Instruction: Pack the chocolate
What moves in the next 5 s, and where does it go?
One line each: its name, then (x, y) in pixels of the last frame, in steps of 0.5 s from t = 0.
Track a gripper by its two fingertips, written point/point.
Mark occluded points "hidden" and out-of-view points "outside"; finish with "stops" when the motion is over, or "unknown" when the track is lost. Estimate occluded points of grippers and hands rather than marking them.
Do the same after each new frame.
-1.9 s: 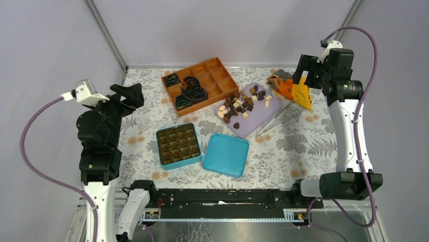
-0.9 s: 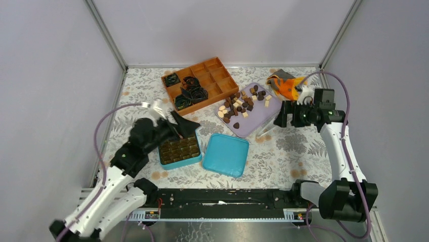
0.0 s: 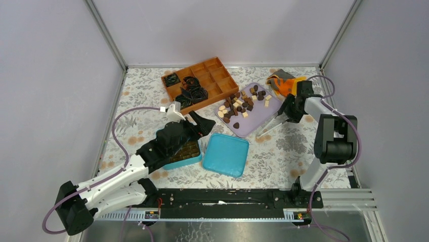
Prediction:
metal tongs with white handle: (278, 120) (277, 123) (280, 115) (265, 118) (255, 122) (254, 126) (247, 118) (241, 111) (245, 112) (245, 112) (246, 107)
robot's left gripper: (202, 126)/(214, 121) (204, 128)/(216, 122) (216, 122)/(223, 122) (242, 113)/(246, 115) (259, 117)/(259, 117) (261, 125)/(261, 125) (244, 118)/(244, 118) (245, 114)/(245, 114) (247, 110)/(247, 110) (242, 101)/(243, 109) (207, 116)/(212, 121)
robot's right gripper: (279, 115)/(288, 121) (285, 122)/(286, 123) (286, 114)/(286, 114) (256, 115)/(256, 115) (252, 116)/(252, 116) (248, 122)/(248, 122) (254, 125)/(255, 110) (254, 142)/(253, 125) (245, 130)/(244, 119) (244, 128)/(243, 120) (244, 114)/(247, 110)

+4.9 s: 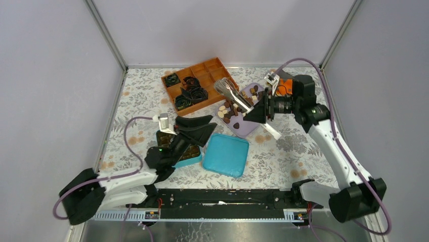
metal tongs with white handle: (245, 108) (253, 105) (252, 104) (249, 105) (248, 106) (249, 106) (251, 106) (244, 101) (241, 97) (238, 100) (237, 102)
robot's left gripper: (212, 115)/(216, 121) (189, 125)/(197, 124) (186, 129)/(196, 127) (185, 129)/(195, 126) (185, 129)/(195, 126) (185, 129)/(195, 126) (185, 129)/(195, 126) (207, 127)/(216, 127) (227, 102)/(232, 105) (229, 94)/(232, 94) (232, 93)/(232, 93)
robot's right gripper: (243, 118)/(246, 114) (255, 116)/(260, 112) (251, 111)/(255, 108) (248, 112)/(252, 109) (247, 113)/(252, 109) (248, 112)/(251, 109) (251, 112)/(254, 109) (241, 111)/(243, 109) (239, 106)/(239, 105) (237, 112)/(236, 110) (235, 115)/(235, 114)

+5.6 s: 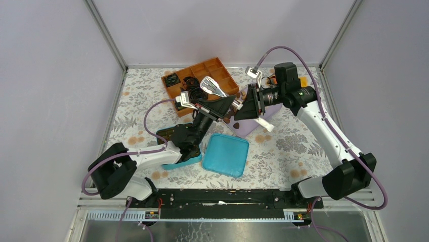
metal tongs with white handle: (236, 104) (236, 104) (240, 104) (246, 103) (248, 104) (249, 105) (249, 106) (249, 106) (250, 105) (254, 103) (243, 107)
brown chocolate piece: hidden hidden hidden (228, 100) (228, 100) (228, 100) (228, 100) (228, 99) (229, 98) (232, 95) (217, 97)
robot's left gripper: (232, 93)/(232, 93) (230, 93)/(231, 92) (211, 109)/(213, 108) (179, 127)/(187, 122) (174, 134)/(185, 128) (173, 134)/(183, 127) (173, 134)/(183, 127) (173, 134)/(184, 127) (173, 134)/(184, 127) (173, 134)/(184, 127) (170, 131)/(181, 124)
robot's right gripper: (234, 118)/(234, 116) (234, 117)/(234, 116) (236, 113)/(237, 111) (248, 115)/(251, 112) (249, 112)/(253, 109) (250, 113)/(254, 109) (250, 115)/(254, 112) (251, 114)/(254, 111) (251, 114)/(254, 112) (254, 112)/(257, 110) (244, 115)/(246, 112)

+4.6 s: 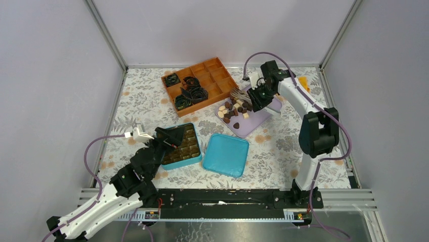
metal tongs with white handle: (255, 103) (239, 110) (219, 124) (216, 126) (216, 126) (223, 121) (234, 113) (260, 102) (270, 99) (268, 95) (264, 95)
brown chocolate piece: (233, 94) (211, 100) (190, 120) (188, 124) (189, 127) stops
robot's left gripper: (173, 134)/(184, 127) (168, 130)/(179, 123) (164, 131)/(176, 125) (163, 133)/(174, 126) (164, 134)/(174, 126) (164, 134)/(174, 126) (167, 135)/(177, 128) (173, 134)/(184, 127) stops
robot's right gripper: (254, 111)/(257, 109) (237, 120)/(239, 117) (222, 133)/(223, 130) (219, 134)/(220, 131) (219, 134)/(221, 130) (219, 133)/(220, 129) (224, 128)/(226, 124) (263, 110)/(266, 107) (269, 110)/(272, 108) (266, 104)/(269, 102) (264, 105)/(267, 102)

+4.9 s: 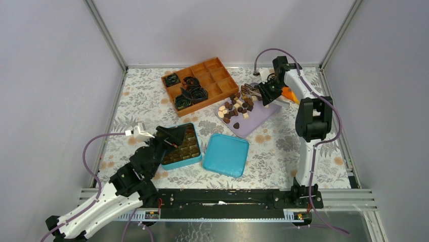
metal tongs with white handle: (265, 95) (263, 96) (264, 96) (263, 97) (263, 98) (221, 122) (206, 129) (205, 129) (209, 126) (238, 114) (260, 105)
dark chocolate piece: (243, 94) (243, 93) (244, 92) (241, 88) (238, 85) (191, 117) (179, 128) (180, 129) (181, 130) hidden hidden
robot's left gripper: (174, 133)/(185, 127) (174, 133)/(185, 127) (174, 133)/(185, 127) (175, 133)/(187, 127) (170, 129)/(184, 123) (160, 125)/(178, 119) (153, 132)/(168, 125) (154, 134)/(169, 127) (155, 134)/(170, 127) (166, 133)/(179, 127) (180, 131)/(194, 126)
robot's right gripper: (264, 105)/(267, 102) (263, 106)/(267, 103) (264, 105)/(267, 103) (266, 103)/(270, 101) (260, 107)/(262, 105) (220, 132)/(221, 129) (210, 138)/(211, 134) (209, 136)/(210, 133) (208, 136)/(210, 131) (232, 122)/(235, 118) (258, 115)/(261, 112)

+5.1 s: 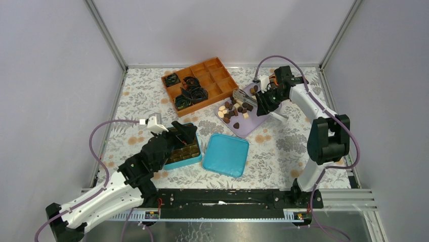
metal tongs with white handle: (260, 106) (258, 103) (256, 104) (254, 104) (254, 104) (257, 105) (260, 106) (230, 121) (206, 129) (200, 130) (200, 130)
brown chocolate piece: (233, 97) (233, 97) (233, 97) (233, 97) (233, 96) (235, 95) (236, 94) (198, 116) (177, 128) (172, 130) (173, 132)
robot's left gripper: (181, 131)/(195, 127) (180, 130)/(194, 125) (180, 130)/(193, 125) (180, 130)/(194, 125) (180, 130)/(193, 125) (180, 130)/(194, 125) (180, 130)/(194, 126) (166, 130)/(182, 124) (156, 135)/(171, 128) stops
robot's right gripper: (258, 115)/(261, 112) (257, 111)/(260, 109) (255, 113)/(259, 110) (253, 113)/(257, 109) (253, 112)/(257, 109) (261, 113)/(264, 110) (260, 115)/(264, 113) (230, 130)/(232, 126) (209, 138)/(210, 134) (202, 138)/(203, 134) (203, 139)/(204, 133)

